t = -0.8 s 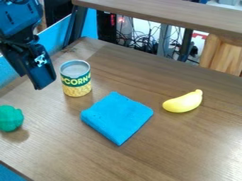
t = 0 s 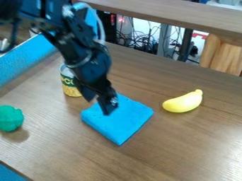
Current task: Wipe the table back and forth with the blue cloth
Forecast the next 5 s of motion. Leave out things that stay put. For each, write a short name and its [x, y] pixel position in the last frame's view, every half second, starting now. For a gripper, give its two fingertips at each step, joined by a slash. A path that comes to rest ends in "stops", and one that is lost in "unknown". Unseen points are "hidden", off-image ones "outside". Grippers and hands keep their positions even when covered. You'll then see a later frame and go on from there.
blue cloth: [117, 117] [117, 117] [117, 117] [118, 118] [132, 128] [159, 146] [181, 158] [195, 165] [168, 146] [131, 125] [107, 115]
robot gripper: [107, 115]/[89, 101] [122, 112]/[103, 100] [121, 117]/[104, 105] [119, 128]/[102, 113] [132, 140]/[114, 124] [159, 160]/[139, 139] [181, 173]/[160, 149] [196, 180]/[174, 155] [168, 160]/[147, 139] [132, 136]/[112, 122] [110, 125]/[89, 115]

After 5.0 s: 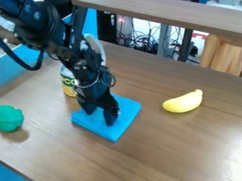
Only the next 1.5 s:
blue cloth: [107, 115] [137, 133] [166, 152] [196, 170]
robot gripper: [110, 125]/[89, 115] [140, 143]/[117, 130] [169, 160]/[146, 146] [199, 178]/[174, 161]

